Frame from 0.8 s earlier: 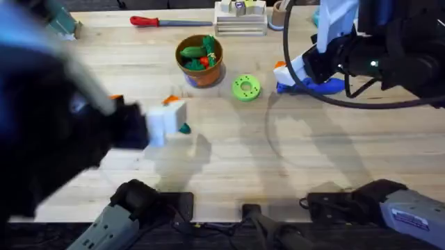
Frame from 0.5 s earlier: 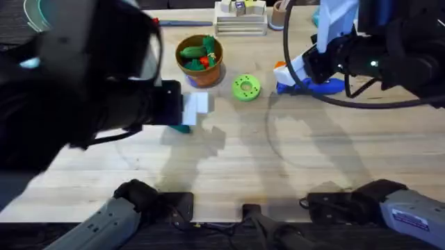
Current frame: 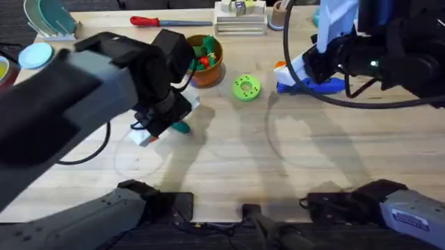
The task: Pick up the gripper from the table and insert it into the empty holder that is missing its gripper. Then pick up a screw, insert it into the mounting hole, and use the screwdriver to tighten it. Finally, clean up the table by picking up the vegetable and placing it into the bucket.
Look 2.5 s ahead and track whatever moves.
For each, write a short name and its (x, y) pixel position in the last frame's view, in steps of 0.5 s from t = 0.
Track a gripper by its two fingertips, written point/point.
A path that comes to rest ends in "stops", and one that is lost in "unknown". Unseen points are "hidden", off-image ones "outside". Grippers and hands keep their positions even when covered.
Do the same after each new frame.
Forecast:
dark green toy vegetable: (175, 124) (175, 124) (180, 106) (185, 88) (191, 71) (195, 56)
left gripper: (188, 107)/(152, 140) (186, 107)/(160, 132) (192, 88)/(163, 114) (197, 70)/(167, 95) (202, 51)/(170, 77) (207, 36)/(173, 62)

